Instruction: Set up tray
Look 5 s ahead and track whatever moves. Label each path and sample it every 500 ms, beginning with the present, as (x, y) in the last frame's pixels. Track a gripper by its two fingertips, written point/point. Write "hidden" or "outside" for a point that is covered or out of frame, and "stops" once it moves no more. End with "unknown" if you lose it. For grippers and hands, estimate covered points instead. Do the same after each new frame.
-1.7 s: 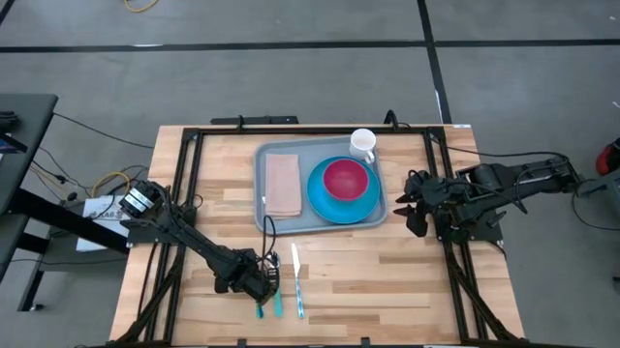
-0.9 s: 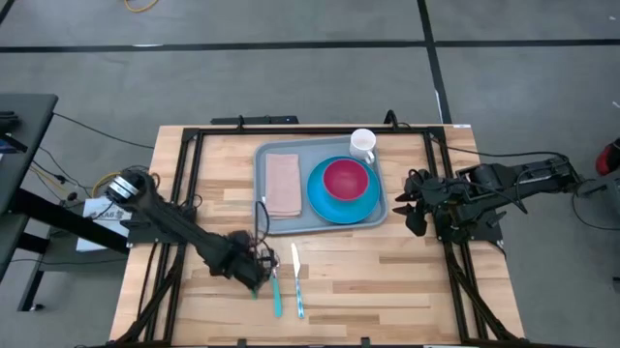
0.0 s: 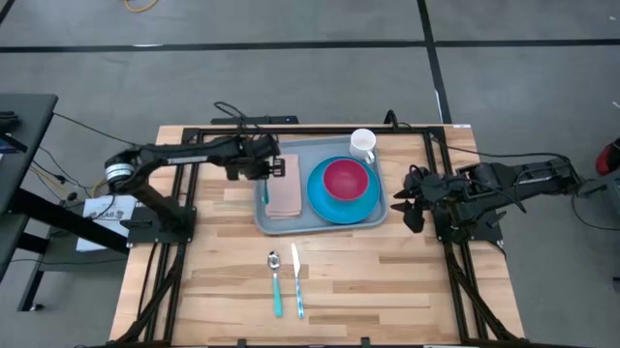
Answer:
fork with teal handle: (267, 175) (272, 187) stops
robot's left gripper: (267, 176)/(267, 176) (273, 189)/(274, 189) (270, 186)/(276, 186) (278, 188)/(285, 189) (271, 258)/(278, 258) (272, 284)/(280, 283) (270, 282)/(278, 281) (268, 288)/(277, 288) (268, 284)/(277, 283) (271, 287)/(280, 286) (272, 293)/(281, 293)

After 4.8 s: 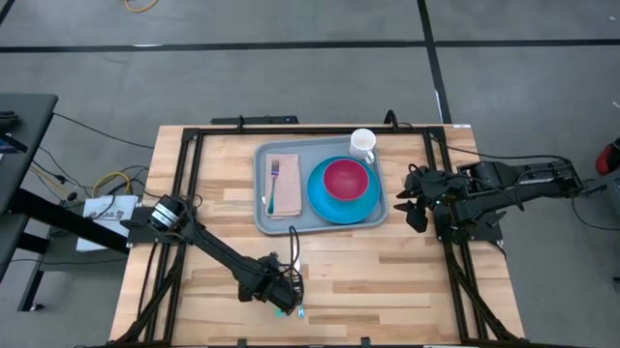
spoon with turquoise handle: (276, 284) (275, 284) (289, 246) (287, 188) (285, 174) (284, 180) stops
robot's left gripper: (272, 292)/(281, 291) (276, 291)/(278, 291) (290, 254)/(293, 254) (287, 191)/(289, 191) (284, 177)/(286, 177) (280, 192)/(282, 192) (281, 188)/(283, 188) (278, 188)/(286, 188) (296, 190)/(304, 192) (301, 250)/(311, 250) (303, 284)/(313, 283)

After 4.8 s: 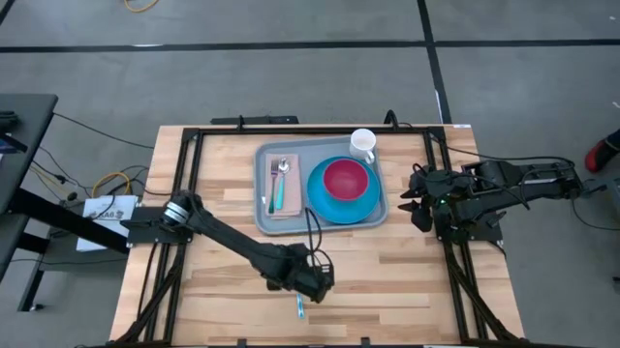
knife with blue patterned handle: (297, 280) (297, 280) (297, 280) (297, 280) (300, 275) (305, 253) (309, 203) (306, 165) (301, 165) (293, 177) (293, 179)
robot's left gripper: (306, 279)/(315, 279) (293, 286)/(303, 284) (294, 292)/(303, 290) (293, 297)/(302, 296) (297, 296)/(298, 295) (299, 271)/(300, 270) (307, 213)/(308, 213) (305, 175)/(306, 176) (301, 180)/(301, 181) (290, 188)/(291, 188) (290, 188)/(291, 188)

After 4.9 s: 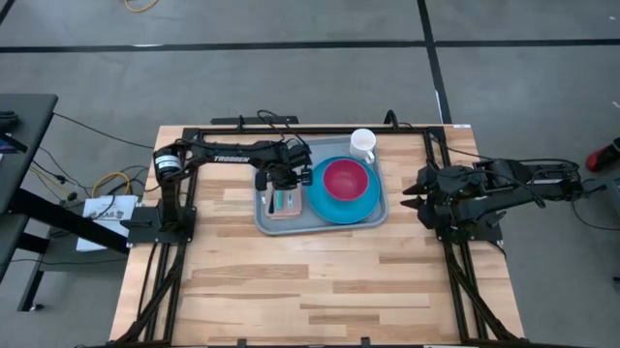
robot's left gripper: (291, 189)/(291, 189) (289, 188)/(292, 188) (293, 183)/(296, 183) (328, 153)/(332, 154) (339, 155)/(342, 156) (338, 156)/(341, 158) (337, 159)/(341, 161) (335, 176)/(338, 178) (347, 208)/(348, 213) (269, 215)/(267, 221) (233, 216)/(231, 220)
robot's right gripper: (401, 203)/(403, 194) (399, 203)/(401, 194) (399, 203)/(401, 194) (425, 191)/(423, 182) (424, 197)/(419, 186) (415, 206)/(410, 196) (399, 211)/(396, 202) (388, 206)/(387, 199) stops

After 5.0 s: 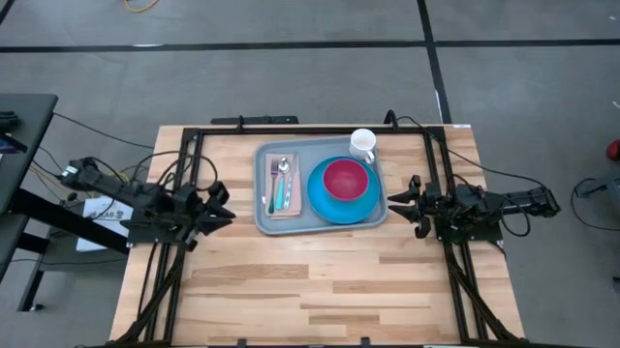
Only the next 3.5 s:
robot's left gripper: (233, 216)/(231, 220) (227, 219)/(225, 223) (236, 231)/(234, 235) stops

